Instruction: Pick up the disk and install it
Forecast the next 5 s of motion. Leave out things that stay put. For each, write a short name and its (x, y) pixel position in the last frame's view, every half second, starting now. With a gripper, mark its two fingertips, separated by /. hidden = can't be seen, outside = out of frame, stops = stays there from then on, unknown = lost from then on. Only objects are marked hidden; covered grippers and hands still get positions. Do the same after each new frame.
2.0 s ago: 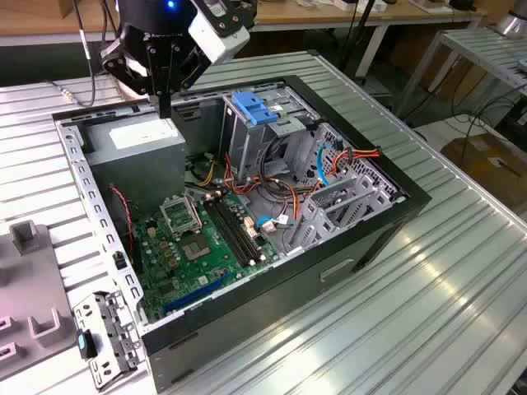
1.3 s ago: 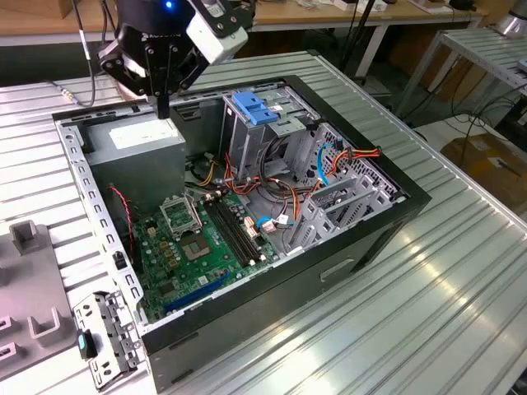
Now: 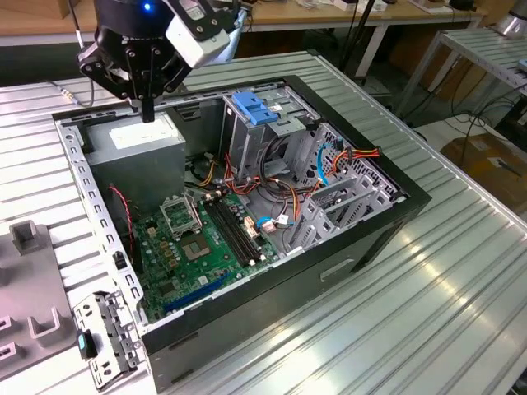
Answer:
gripper: (150, 123)/(150, 123) (145, 124)/(144, 124) (140, 125)/(140, 125) (136, 126)/(136, 126) (131, 127)/(131, 127) (128, 128)/(127, 128) (124, 129)/(123, 129) (120, 130)/(119, 130) (115, 131)/(115, 131) (111, 132)/(111, 132) (107, 133)/(107, 133)

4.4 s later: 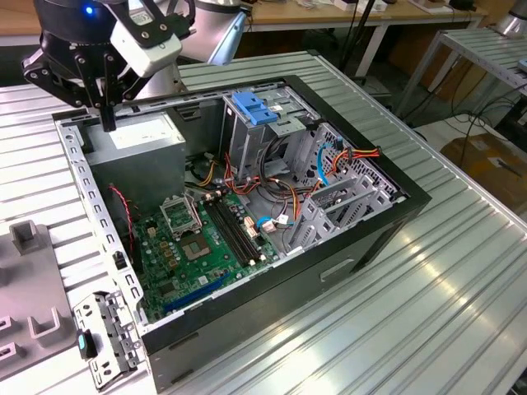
gripper: (112, 132)/(111, 132) (108, 133)/(108, 133) (105, 134)/(105, 134) (105, 134)/(104, 134) (96, 136)/(96, 136) (85, 139)/(84, 139) (78, 141)/(77, 141) (74, 142)/(73, 142) (69, 143)/(69, 144) stops

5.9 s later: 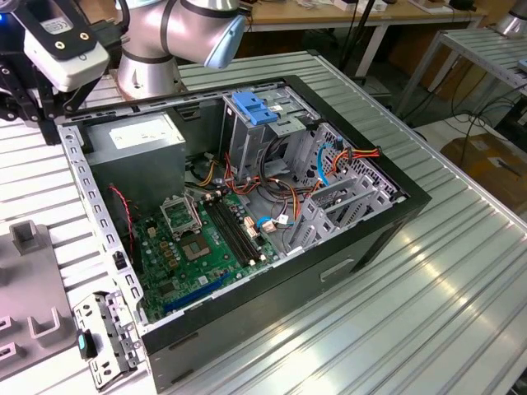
gripper: (57, 146)/(57, 147) (53, 147)/(52, 148) (48, 149)/(47, 149) (44, 149)/(43, 150) (41, 150)/(40, 150) (36, 151)/(36, 151) (33, 152)/(32, 152) (29, 153)/(29, 153) (26, 153)/(25, 154) (23, 154)/(22, 155) (20, 155)/(19, 155)

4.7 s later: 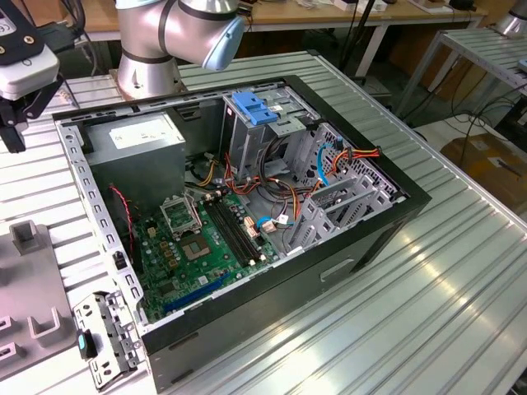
gripper: (22, 155)/(21, 155) (19, 155)/(18, 155) (15, 156)/(15, 156) (12, 157)/(11, 157) (8, 158)/(8, 158) (5, 159)/(4, 159) outside outside outside outside outside

